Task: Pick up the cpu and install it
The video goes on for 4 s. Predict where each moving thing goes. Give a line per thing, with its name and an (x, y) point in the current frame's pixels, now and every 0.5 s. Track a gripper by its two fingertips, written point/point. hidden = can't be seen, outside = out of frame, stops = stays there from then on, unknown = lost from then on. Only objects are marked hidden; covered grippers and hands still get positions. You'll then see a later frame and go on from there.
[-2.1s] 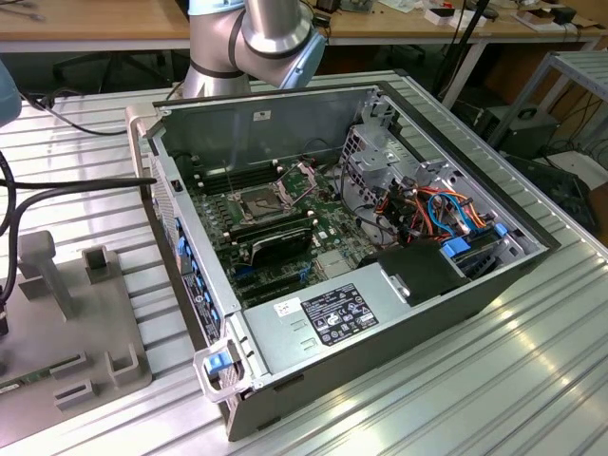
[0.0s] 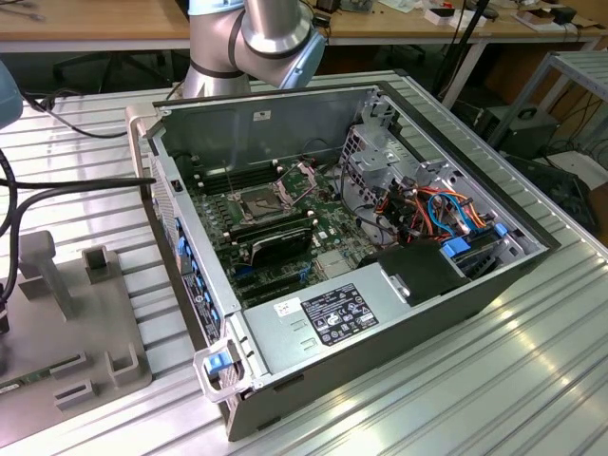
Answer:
gripper: (1, 345)/outside (1, 344)/outside (1, 344)/outside (1, 344)/outside (1, 344)/outside (0, 344)/outside outside outside outside

